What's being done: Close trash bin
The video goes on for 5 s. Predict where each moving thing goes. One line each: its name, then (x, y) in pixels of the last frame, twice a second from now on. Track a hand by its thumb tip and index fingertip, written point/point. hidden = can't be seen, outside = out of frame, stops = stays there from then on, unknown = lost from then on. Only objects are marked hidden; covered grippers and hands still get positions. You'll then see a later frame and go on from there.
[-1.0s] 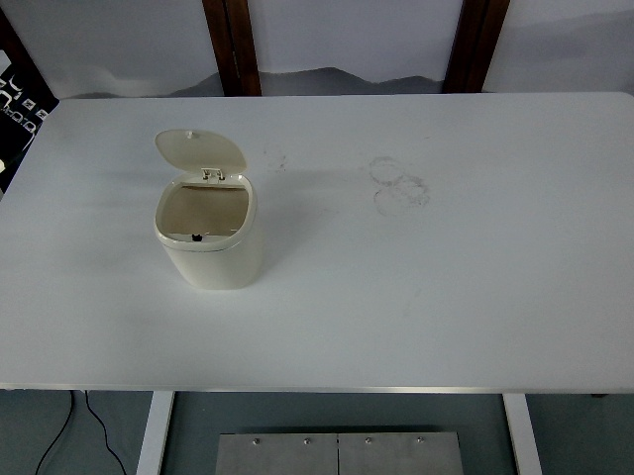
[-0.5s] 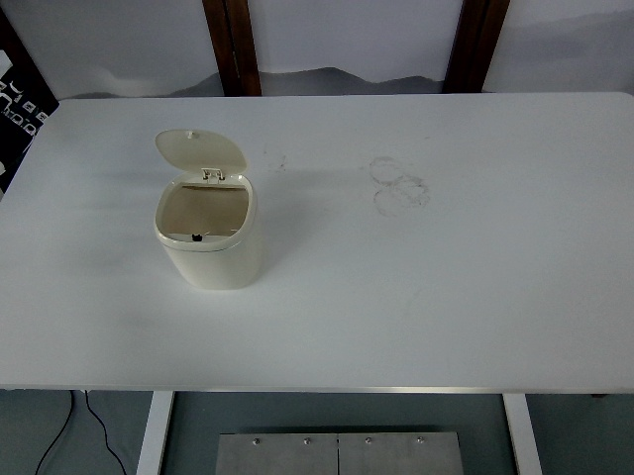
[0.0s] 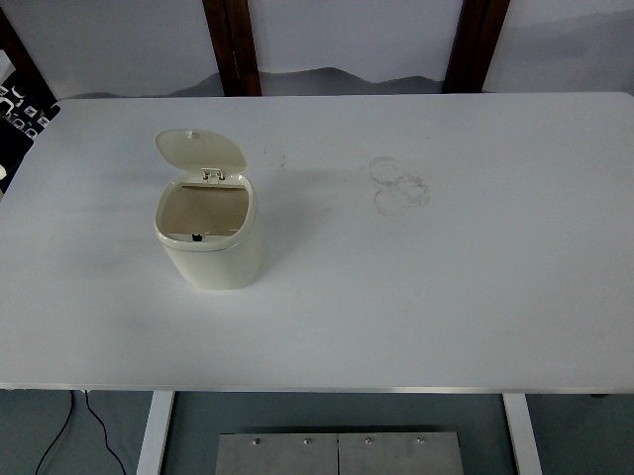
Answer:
cream trash bin lid: (201, 152) (201, 152) (201, 152) (201, 152) (201, 152) (201, 152) (201, 152) (201, 152) (202, 154) (201, 168) (201, 185)
black and white robot hand: (46, 102)/(25, 84) (47, 104)/(26, 87) (47, 98)/(29, 78) (83, 33)/(64, 18) (153, 21)/(133, 1) (201, 75)/(194, 26) (206, 132)/(220, 70) (193, 140)/(226, 72) (181, 163)/(221, 97) (184, 199)/(230, 136) (189, 227)/(237, 166)

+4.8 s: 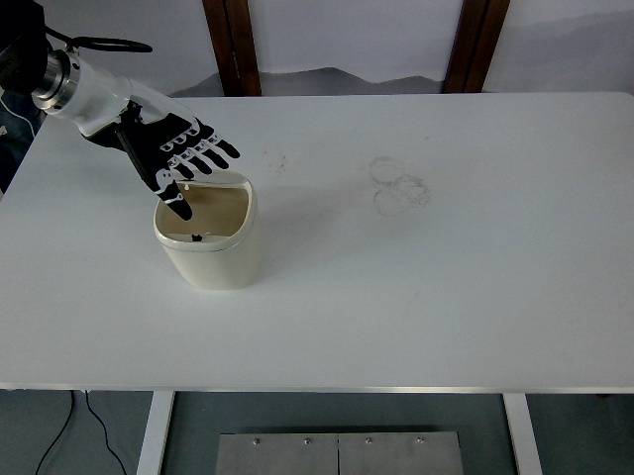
cream trash bin lid: (201, 178) (202, 194) (203, 203) (204, 206) (204, 208) stops
black and white robot hand: (190, 219)/(239, 156) (187, 237)/(235, 177) (186, 248)/(232, 190) (186, 252)/(230, 194) (185, 254)/(228, 196) (183, 255)/(225, 198) (187, 224)/(229, 163) (195, 153)/(235, 88) (192, 53)/(223, 0) outside outside

